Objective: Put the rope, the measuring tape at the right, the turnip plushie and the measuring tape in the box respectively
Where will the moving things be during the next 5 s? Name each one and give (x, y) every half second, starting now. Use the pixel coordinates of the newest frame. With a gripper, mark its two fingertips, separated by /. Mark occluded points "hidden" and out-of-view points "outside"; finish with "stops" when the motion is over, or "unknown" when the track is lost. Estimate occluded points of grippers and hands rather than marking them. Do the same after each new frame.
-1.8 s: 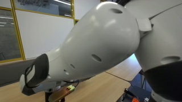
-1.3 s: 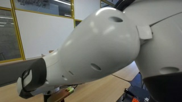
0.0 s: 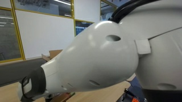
orange measuring tape: hidden hidden hidden hidden hidden (59, 93) (62, 74) (67, 58) (74, 49) (78, 48) (80, 48)
gripper: outside outside outside outside outside (64, 90)/(53, 96) (67, 72)/(57, 76) (71, 57)/(61, 60) (77, 47)/(69, 49) (81, 48)/(74, 49) (82, 48)/(76, 49)

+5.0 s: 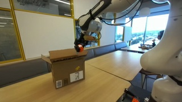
gripper: (82, 48)/(76, 49) (83, 52)/(77, 53) (79, 57)/(73, 58) (75, 57)/(68, 57) (75, 54)/(68, 55) (79, 49)/(72, 50) (88, 46)/(81, 48) (98, 49)/(91, 51) (109, 52)/(103, 54) (116, 51)/(110, 53) (116, 51)/(110, 53)

